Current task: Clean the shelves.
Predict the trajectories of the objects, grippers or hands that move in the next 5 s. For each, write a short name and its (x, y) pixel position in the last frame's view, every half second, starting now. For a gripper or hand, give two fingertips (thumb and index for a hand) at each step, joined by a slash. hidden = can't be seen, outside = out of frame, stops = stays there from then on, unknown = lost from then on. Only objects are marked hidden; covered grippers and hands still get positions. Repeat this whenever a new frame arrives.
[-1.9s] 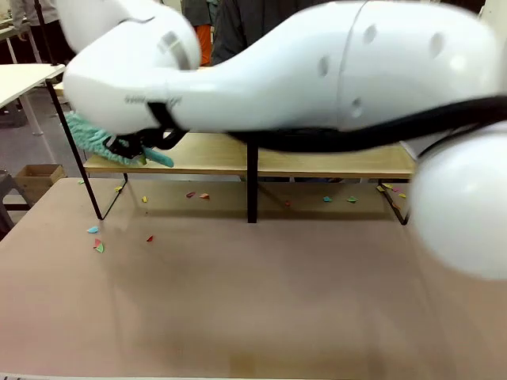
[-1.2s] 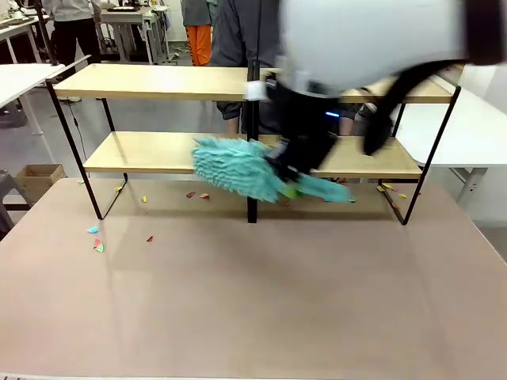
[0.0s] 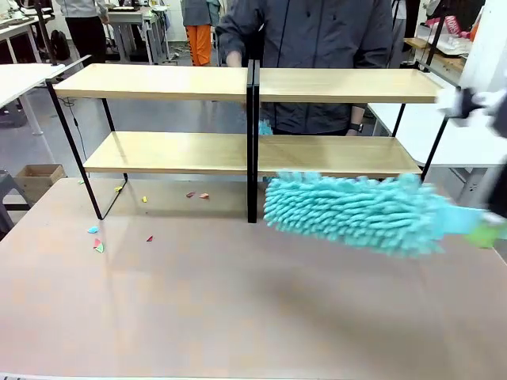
teal microfiber duster: (380, 215) (423, 195) (465, 174) (459, 190) (463, 198) (468, 185) (477, 171) (486, 165) (482, 164) (479, 163) (454, 209)
teal microfiber duster: (260, 127) (264, 148) (268, 168) (276, 173) (299, 174) (323, 174) (345, 174) (358, 172) (351, 162) (345, 152) (326, 149)
red paper scrap: hidden hidden (288, 203) (288, 203) hidden hidden hidden hidden hidden hidden (404, 201)
blue paper scrap: hidden hidden (326, 199) (326, 199) (326, 199) hidden hidden hidden hidden hidden (390, 191)
green paper scrap: hidden hidden (352, 199) (352, 199) (352, 199) hidden hidden hidden hidden hidden (391, 196)
hand on the left: (246, 95)/(240, 107) (261, 112)/(253, 121) (277, 130)/(267, 136) (292, 133)/(282, 141) (307, 133)/(299, 141) (322, 133)/(316, 140) (335, 132)/(331, 140) (344, 132)/(340, 140) (334, 126)/(331, 134) (325, 120)/(321, 128) (303, 120)/(300, 129)
robot's right gripper: (484, 242)/(481, 242) outside outside outside outside outside outside outside outside outside outside

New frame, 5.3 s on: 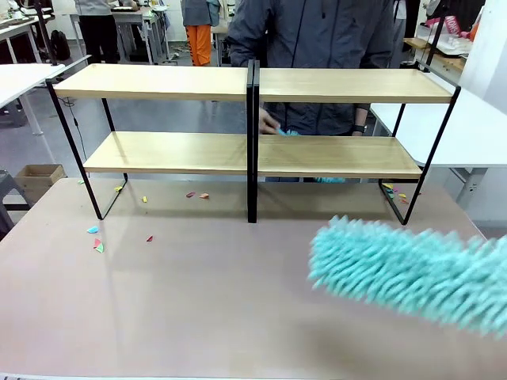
teal microfiber duster: (420, 277) (413, 289) (349, 266) (299, 263) (250, 260) (233, 259) (211, 244) (222, 222) (219, 212) (214, 216) (200, 214)
hand on the left: (280, 126)/(276, 134) (248, 156)/(243, 167) (240, 168)/(238, 180) (238, 168)/(234, 180) (235, 168)/(231, 180) (243, 164)/(238, 176) (265, 152)/(260, 162) outside outside (249, 142)/(244, 153) (248, 141)/(243, 150)
hand on the right: (347, 159)/(349, 171) (338, 166)/(340, 179) (337, 169)/(340, 181) (337, 168)/(339, 179) (337, 166)/(339, 177) (336, 157)/(338, 169) (355, 151)/(357, 163) (346, 158)/(349, 170) (347, 158)/(349, 170) (336, 157)/(338, 169) outside
robot's right gripper: outside outside (417, 295)/(414, 297) (377, 285)/(374, 287) (291, 294)/(286, 296) (271, 296)/(266, 298) (241, 280)/(236, 282) (239, 253)/(233, 254) (225, 238)/(220, 238) (215, 245)/(210, 245) (204, 245)/(200, 245)

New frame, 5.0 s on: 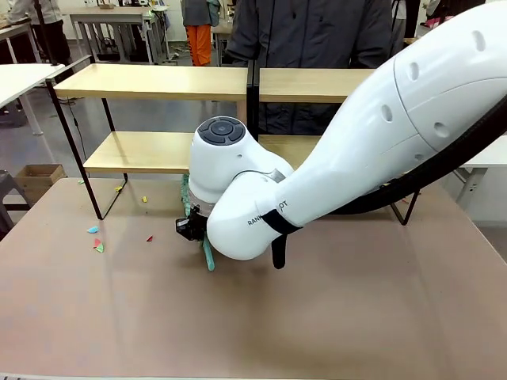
teal microfiber duster: (200, 214) (176, 214) (171, 218) (168, 228) (167, 260) (172, 265) (186, 230) (257, 228) (287, 226) (375, 181) (440, 120)
magenta paper scrap: hidden (154, 207) hidden hidden hidden hidden (104, 316) stops
yellow paper scrap: (144, 199) (144, 199) hidden hidden hidden hidden (80, 308) stops
dark red paper scrap: (150, 238) (150, 238) (150, 238) (147, 246) (134, 282) (127, 304) stops
red paper scrap: (97, 243) (97, 243) (97, 243) (94, 246) (78, 260) (69, 269) stops
light green paper scrap: (100, 248) (100, 248) (100, 248) (99, 253) (94, 281) (88, 308) (80, 332) stops
robot's right gripper: (204, 245)/(200, 245) (193, 245)/(188, 246) (188, 244)/(183, 245) (196, 250)/(192, 251) (202, 270)/(198, 272) (228, 287)/(225, 288) (242, 264)/(240, 265) (317, 268)/(316, 268) (342, 268)/(341, 269) (420, 237)/(421, 235) outside

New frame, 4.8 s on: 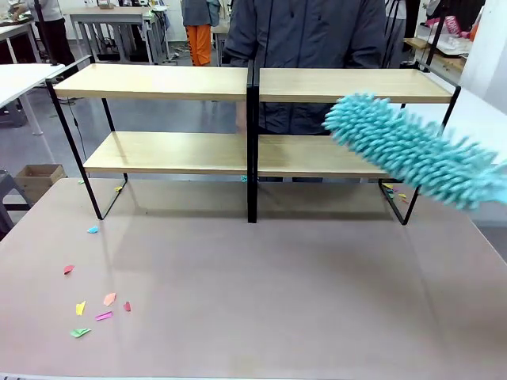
teal microfiber duster: (428, 154) (458, 70) (500, 21) (499, 21) (494, 39) (466, 125) (438, 211) (410, 279) (394, 277) (384, 275) (381, 274)
robot's left gripper: outside outside outside outside outside outside (86, 140)/(98, 151) (67, 238)/(67, 267) (64, 234)/(64, 262) stops
robot's right gripper: outside outside outside outside outside outside outside outside (452, 304)/(450, 302) (451, 289)/(440, 276) (470, 231)/(459, 215)

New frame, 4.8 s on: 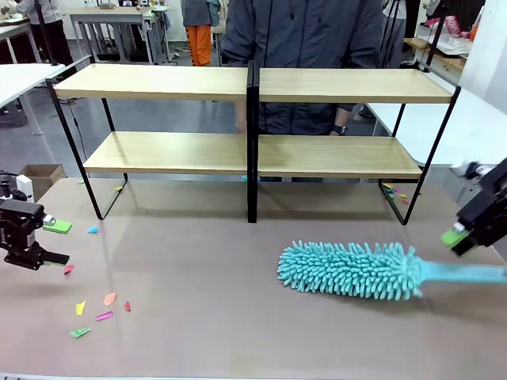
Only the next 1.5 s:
robot's right gripper: (461, 258)/(446, 242) (503, 216)/(503, 186) (487, 216)/(480, 189) (488, 216)/(481, 189)

